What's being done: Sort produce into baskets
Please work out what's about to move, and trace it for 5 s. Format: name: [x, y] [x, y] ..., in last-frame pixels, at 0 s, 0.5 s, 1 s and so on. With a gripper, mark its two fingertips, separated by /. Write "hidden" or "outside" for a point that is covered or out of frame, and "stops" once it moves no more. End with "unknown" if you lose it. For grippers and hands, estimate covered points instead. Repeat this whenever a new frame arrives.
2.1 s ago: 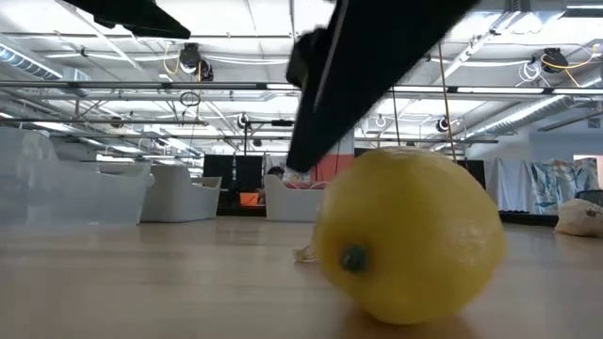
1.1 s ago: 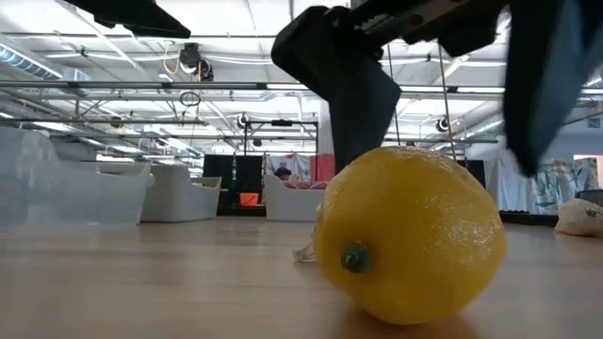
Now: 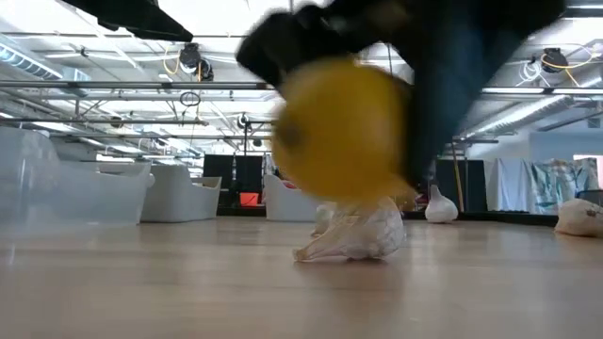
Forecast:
yellow lemon: [344, 133] [234, 127] [203, 127] [196, 154] [203, 184] hidden hidden hidden hidden hidden hidden
small white garlic bulb: [330, 219] [330, 219] [330, 219] [330, 219] [330, 219] [330, 219] [330, 219] [330, 219] [331, 219] [333, 218] [308, 196]
robot's left gripper: [193, 36]/[183, 30] [182, 60]/[183, 57] [154, 82]/[167, 88] [155, 86]/[168, 93] [162, 94]/[172, 99] [174, 108]/[173, 102] [259, 87]/[235, 72] [332, 172]/[325, 179] [345, 227]/[338, 242] [348, 225]/[344, 237] [329, 225]/[324, 231]
robot's right gripper: [390, 181]/[307, 187] [232, 144]/[225, 135] [176, 114]/[189, 117] [176, 138]/[192, 144] [177, 127]/[198, 136] [310, 93]/[322, 105] [387, 69]/[389, 73] [402, 104]/[406, 110] [374, 85]/[378, 93] stops

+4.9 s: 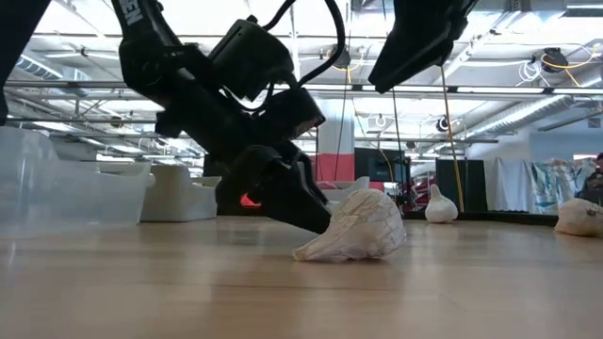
small white garlic bulb: [333, 218] [209, 106] [94, 104] [71, 137] [30, 188] [14, 208] stops
robot's left gripper: [344, 228]/[341, 235] [217, 124]/[204, 117] [91, 122]/[71, 116] [70, 137]/[53, 136] [66, 139]/[37, 139] [202, 44]/[162, 22] [308, 119]/[281, 110] [307, 164]/[278, 154] [300, 119]/[262, 87] [323, 180]/[306, 164] [336, 235]/[335, 249]
robot's right gripper: [372, 84]/[376, 92] [384, 112]/[387, 116] [365, 97]/[369, 103] [362, 95]/[365, 100] [355, 88]/[359, 96] [357, 89]/[362, 97] [365, 98]/[370, 105] [357, 107]/[368, 113] [341, 68]/[358, 89] [368, 19]/[381, 56] [374, 14]/[387, 52]

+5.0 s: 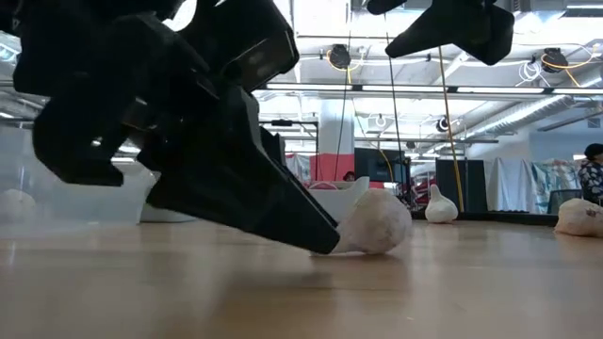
large beige garlic bulb: [370, 223] [454, 223] [478, 226] [478, 226] [478, 226] [457, 225] [423, 224] [388, 222] stops
robot's left gripper: [336, 235]/[335, 249] [328, 244]/[326, 262] [375, 203]/[385, 207] [402, 170]/[419, 162] [419, 159]/[438, 149] [414, 169]/[433, 163] [411, 175]/[429, 170] [392, 191]/[405, 200] [385, 190]/[402, 199] [359, 202]/[374, 218] [353, 208]/[368, 223]
robot's right gripper: [374, 14]/[387, 52] [373, 15]/[386, 52] [374, 15]/[387, 53] [429, 21]/[432, 67] [551, 99]/[559, 130] [567, 224]/[566, 227] [522, 265]/[522, 265] [447, 240]/[447, 240] [500, 216]/[500, 216] [460, 195]/[460, 195] [420, 179]/[420, 179]

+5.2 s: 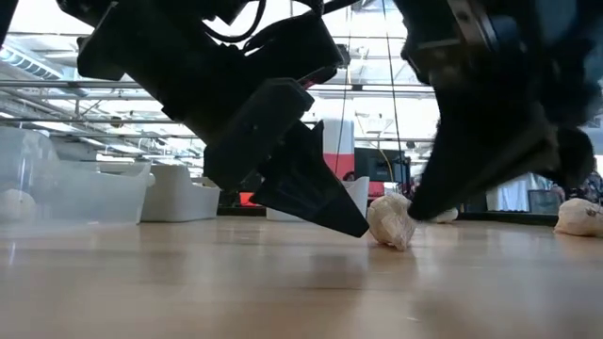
large beige garlic bulb: [392, 221] [392, 221] [390, 221] [390, 220] [387, 220] [379, 219] [381, 219] [383, 218] [384, 218] [390, 218] [396, 218]
robot's left gripper: [352, 214]/[367, 228] [353, 214]/[368, 227] [353, 214]/[368, 226] [344, 225]/[358, 239] [342, 226]/[356, 240] [331, 230]/[346, 245] [356, 219]/[368, 233] [346, 223]/[354, 241] [359, 219]/[359, 236] [366, 225]/[360, 237] [368, 183]/[363, 198]
robot's right gripper: [421, 217]/[421, 217] [445, 255]/[445, 255] [398, 250]/[398, 250] [431, 237]/[431, 237] [406, 243]/[406, 243] [371, 243]/[371, 243] [447, 166]/[447, 166] [471, 142]/[471, 142] [468, 138]/[468, 138] [464, 132]/[464, 132] [461, 127]/[461, 127]

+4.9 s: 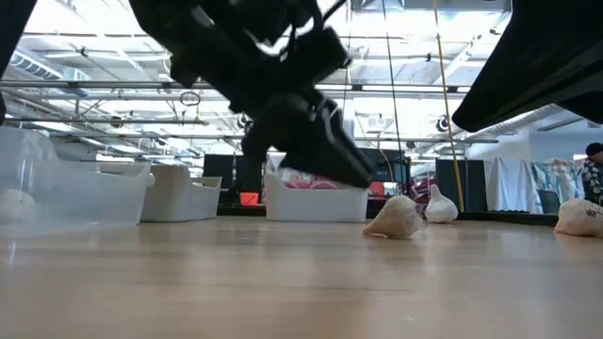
large beige garlic bulb: [396, 218] [399, 218] [399, 218] [401, 218] [375, 163] [236, 57] [127, 86] [54, 130] [54, 204] stops
robot's left gripper: [372, 173]/[369, 185] [375, 191]/[371, 202] [391, 226]/[388, 241] [380, 239]/[378, 245] [362, 175]/[362, 176] [233, 71]/[232, 70] [24, 77]/[23, 77] [42, 116]/[29, 119] [161, 112]/[144, 113] [229, 75]/[218, 75] [203, 35]/[196, 33]
robot's right gripper: [461, 128]/[461, 128] [458, 125]/[458, 125] [452, 122]/[452, 122] [444, 118]/[444, 118] [438, 125]/[438, 125] [397, 141]/[397, 141] [360, 151]/[360, 151] [356, 167]/[356, 167] [398, 180]/[398, 180] [445, 152]/[447, 152] [421, 150]/[435, 148]

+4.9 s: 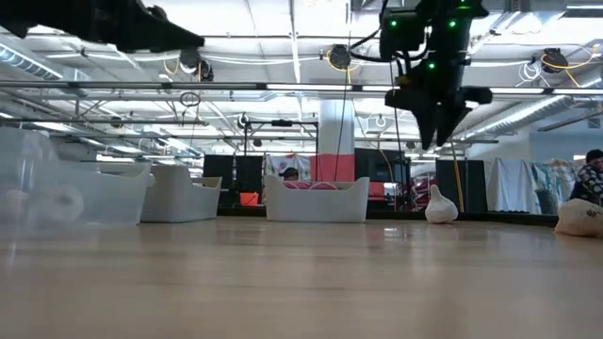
white garlic bulb with stem: [441, 206] [441, 206] [441, 206] [441, 206] [438, 206] [431, 195] [383, 153] [257, 108] [134, 105] [76, 132] [80, 162]
robot's left gripper: [205, 41]/[198, 40] [207, 42]/[202, 43] [206, 52]/[201, 53] [206, 52]/[200, 53] [206, 52]/[200, 53] [189, 26]/[181, 22] [187, 32]/[179, 30] [192, 60]/[188, 60] stops
robot's right gripper: [426, 150]/[437, 148] [414, 155]/[431, 152] [411, 178]/[428, 176] [421, 196]/[439, 192] [426, 196]/[431, 195] [421, 183]/[421, 183] [382, 136]/[382, 136] [278, 81]/[279, 81] [140, 68]/[140, 68] [93, 95]/[100, 99] [106, 91]/[129, 100]

